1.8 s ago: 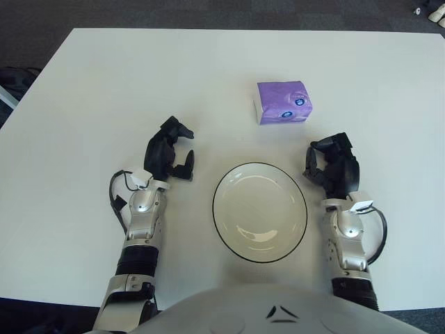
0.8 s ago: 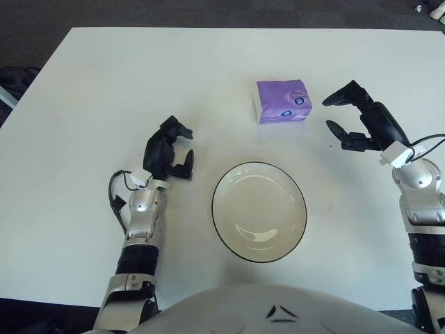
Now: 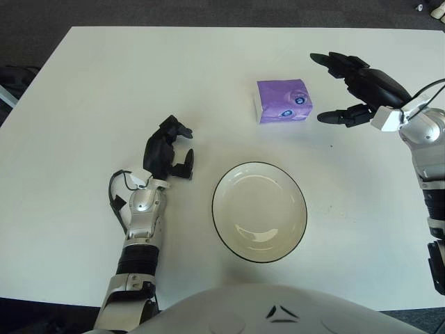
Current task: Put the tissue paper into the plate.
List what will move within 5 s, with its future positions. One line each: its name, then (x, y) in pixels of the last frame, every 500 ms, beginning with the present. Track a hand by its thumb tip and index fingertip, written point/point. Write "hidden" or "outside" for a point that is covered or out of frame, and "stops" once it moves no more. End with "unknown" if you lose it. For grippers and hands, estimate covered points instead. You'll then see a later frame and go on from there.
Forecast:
right robot hand: (318, 118)/(311, 55) (312, 120)/(298, 59) (306, 122)/(287, 65) (303, 126)/(281, 72) (299, 121)/(278, 69) (295, 116)/(273, 64) (298, 107)/(273, 55) (298, 102)/(269, 51) (291, 106)/(259, 58) (284, 110)/(248, 65) (280, 118)/(243, 74)

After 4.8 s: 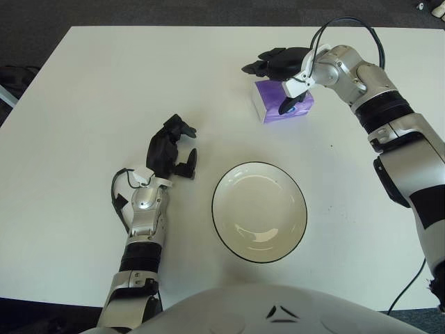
purple tissue pack: (282, 99) (282, 99) (281, 99) (282, 98) (281, 100) (281, 101) (282, 102) (284, 104) (286, 104) (290, 104) (292, 101)
left robot hand: (195, 149)/(195, 136) (195, 149)/(195, 136) (194, 149)/(195, 137) (193, 150)/(194, 138) (192, 152)/(193, 140) (191, 153)/(192, 141) (190, 154)/(190, 142) stops
right robot hand: (280, 113)/(242, 69) (279, 126)/(244, 82) (276, 131)/(245, 86) (272, 131)/(246, 83) (264, 127)/(249, 80) (262, 122)/(252, 86) (261, 121)/(256, 95) (261, 121)/(260, 100) (264, 119)/(266, 99) (267, 121)/(271, 102) (272, 120)/(275, 103)

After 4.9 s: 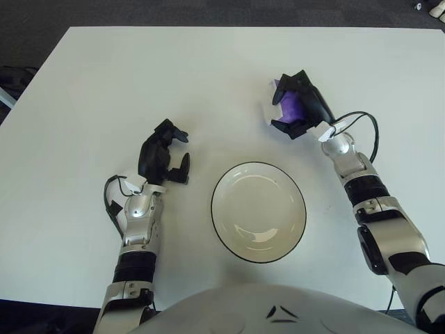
purple tissue pack: (293, 103) (289, 91) (281, 110) (268, 153) (272, 175) (271, 183) (261, 176) (258, 188) (256, 197) stops
right robot hand: (271, 122)/(274, 104) (275, 115)/(277, 97) (279, 136)/(280, 121) (284, 181)/(284, 166) (286, 205)/(281, 193) (285, 212)/(276, 202) (267, 207)/(243, 184) (268, 206)/(227, 162) (270, 207)/(214, 145) (274, 213)/(214, 147) (279, 203)/(224, 135)

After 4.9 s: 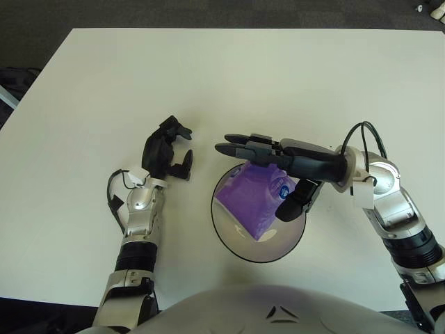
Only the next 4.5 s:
right robot hand: (276, 214)/(216, 147) (292, 159)/(259, 89) (312, 147)/(305, 85) (320, 122)/(321, 97) (317, 121)/(318, 116) (314, 128)/(318, 126) (310, 130)/(314, 128) (307, 132)/(310, 130) (304, 134)/(307, 132) (302, 135)/(306, 132)

